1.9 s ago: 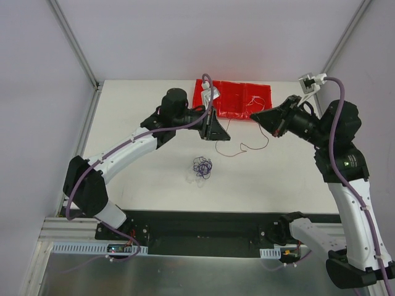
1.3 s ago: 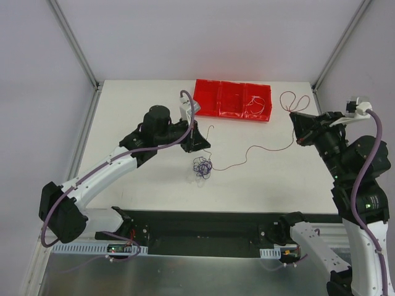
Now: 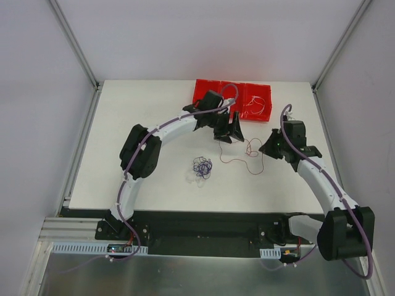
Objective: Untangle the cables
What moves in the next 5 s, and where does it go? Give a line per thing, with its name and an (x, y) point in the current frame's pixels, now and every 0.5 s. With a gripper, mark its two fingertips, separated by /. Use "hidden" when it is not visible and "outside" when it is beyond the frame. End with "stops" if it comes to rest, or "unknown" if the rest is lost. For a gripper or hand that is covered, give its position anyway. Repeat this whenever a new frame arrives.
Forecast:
red cable: (246, 154) (243, 147) (240, 146) (239, 146) (239, 146) (238, 147) (230, 142) (229, 106) (231, 90) (232, 95) (232, 101)
robot's left gripper: (233, 141)/(244, 139) (218, 138)/(229, 140) (213, 120)/(224, 129) (203, 131)/(215, 140) (202, 132)/(214, 141) (201, 131)/(213, 140) (200, 131)/(213, 140) (197, 128)/(210, 137) stops
robot's right gripper: (260, 149)/(260, 149) (254, 139)/(254, 139) (241, 133)/(250, 136) (229, 137)/(245, 139) (219, 142)/(233, 141) (210, 147)/(225, 143) (221, 145)/(223, 144) (227, 111)/(227, 111) (229, 72)/(229, 72) (231, 89)/(231, 89) (228, 101)/(228, 101)

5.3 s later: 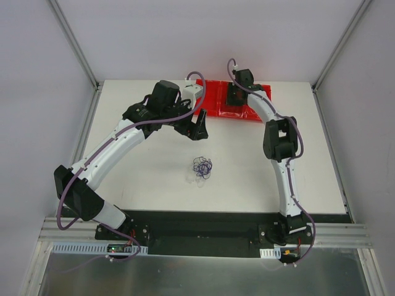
purple cable: (202, 166) (202, 166) (202, 166) (202, 166) (202, 167) (202, 167) (203, 166) (205, 157) (207, 136) (208, 139) (207, 142)
white cable: (195, 176) (195, 176) (195, 176) (195, 176) (195, 176) (195, 176) (197, 176) (200, 167) (202, 148) (203, 152) (201, 149)
white cable: (198, 175) (198, 175) (198, 175) (198, 175) (198, 175) (198, 175) (199, 174) (201, 165) (203, 146) stops
robot's left gripper: (194, 127)/(208, 136) (195, 127)/(208, 136) (196, 128)/(209, 136) (199, 132)/(210, 138) (202, 143)/(212, 146) (190, 139)/(202, 139) (199, 157)/(212, 155) (200, 163)/(209, 161) (186, 156)/(197, 155) (183, 147)/(193, 150) (197, 144)/(199, 145)
robot's right gripper: (227, 104)/(231, 104) (229, 87)/(243, 88) (223, 132)/(237, 133) (234, 154)/(249, 153) (210, 168)/(219, 165) (203, 166)/(207, 165) (204, 159)/(204, 159) (201, 135)/(201, 135) (204, 119)/(204, 119) stops

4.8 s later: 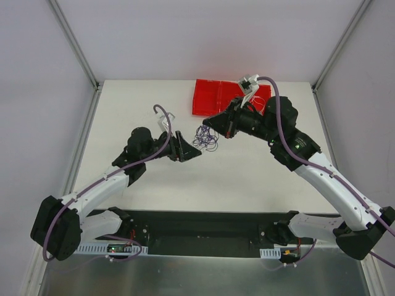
purple cable: (206, 137) (208, 148) (201, 165) (182, 159) (178, 163) (177, 151) (181, 149) (201, 154) (209, 150) stops
white cable: (202, 145) (199, 154) (183, 167) (167, 144) (165, 125) (169, 117) (167, 103) (157, 83) (148, 110) (173, 134) (175, 152)
white cable: (204, 144) (203, 153) (188, 168) (173, 159) (171, 157) (174, 147) (178, 145) (201, 151) (211, 147) stops
robot's left gripper: (194, 148)/(201, 151) (191, 150)/(192, 150) (170, 155)/(170, 155) (159, 110)/(159, 110) (163, 92)/(163, 92) (168, 89)/(169, 89) (170, 75)/(171, 75) (116, 39)/(117, 39) (131, 52)/(132, 53) (162, 121)/(163, 120) (169, 139)/(169, 139)
robot's right gripper: (203, 121)/(203, 121) (206, 113)/(206, 113) (230, 103)/(230, 103) (234, 155)/(234, 155) (209, 156)/(224, 148) (173, 149)/(185, 140) (166, 127)/(172, 126) (202, 146)/(209, 146) (213, 141)/(230, 141) (223, 143)/(243, 138) (206, 147)/(225, 142)

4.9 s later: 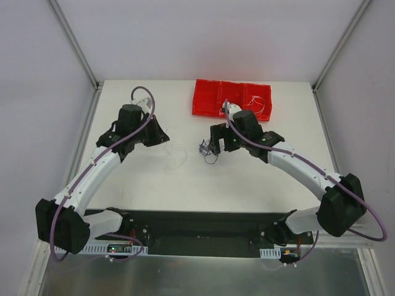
white cable: (175, 152) (176, 153) (176, 153) (176, 153) (177, 154) (183, 147) (212, 108) (240, 102) (255, 102) (260, 102) (256, 105)
robot's left gripper: (168, 138)/(169, 138) (157, 146)/(173, 141) (134, 126)/(156, 124) (126, 133)/(149, 132) (125, 132)/(148, 131) (125, 132)/(147, 131) (127, 132)/(149, 131) (132, 132)/(155, 132) (134, 133)/(157, 134) stops
robot's right gripper: (209, 147)/(227, 142) (195, 152)/(213, 146) (175, 142)/(191, 135) (170, 148)/(184, 138) (171, 156)/(180, 146) (182, 151)/(182, 151) (211, 99)/(211, 99) (244, 89)/(244, 89) (258, 95)/(258, 95) (265, 95)/(265, 95) (259, 94)/(259, 94)

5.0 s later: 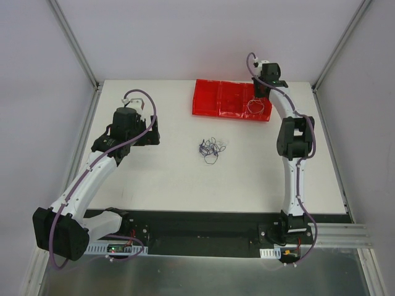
purple cable: (210, 149) (210, 149) (210, 149) (210, 149) (210, 150) (209, 151) (210, 151) (210, 151) (209, 151) (194, 151) (190, 156)
white cable: (214, 146) (214, 146) (214, 146) (214, 146) (214, 147) (214, 148) (215, 148) (215, 148) (215, 148) (202, 148) (197, 152)
robot's left gripper: (136, 135)/(159, 136) (137, 135)/(159, 136) (141, 136)/(162, 137) (175, 150)/(187, 149) (183, 157)/(196, 154) (182, 157)/(195, 154) (189, 149)/(201, 146) (199, 146)/(210, 143) (202, 148)/(203, 148) (184, 147)/(185, 147) (183, 156)/(183, 156)
robot's right gripper: (259, 94)/(259, 94) (258, 97)/(264, 96) (258, 92)/(275, 91) (220, 134)/(230, 135) (207, 141)/(215, 139) (207, 144)/(216, 142) (215, 146)/(228, 143) (225, 146)/(233, 145) (228, 145)/(228, 145) (230, 137)/(233, 137) (204, 144)/(212, 142)

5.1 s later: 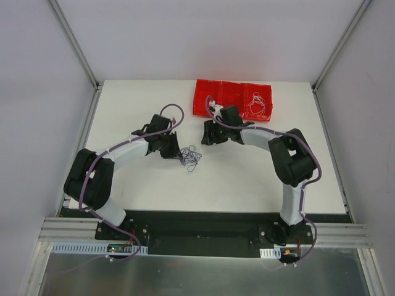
purple cable: (190, 157) (190, 158) (185, 159) (165, 158) (166, 159) stops
white cable: (196, 152) (196, 153) (199, 153) (220, 138) (260, 128) (299, 117) (259, 124) (255, 122) (259, 105) (262, 92) (257, 96)
robot's left gripper: (182, 157)/(183, 157) (182, 158)/(182, 158) (178, 160)/(178, 159) (154, 161)/(155, 160) (156, 159)/(156, 159) (156, 162)/(157, 161) (152, 148)/(170, 144) (155, 135)/(174, 133) (166, 117)/(184, 117) (168, 127)/(185, 127) (169, 128)/(186, 129)
robot's right gripper: (202, 143)/(210, 141) (196, 144)/(201, 142) (208, 144)/(208, 144) (267, 124)/(267, 124) (299, 118)/(299, 118) (309, 108)/(309, 108) (279, 116)/(279, 116) (275, 107)/(275, 107) (277, 62)/(277, 62) (288, 34)/(288, 34) (285, 42)/(285, 42)

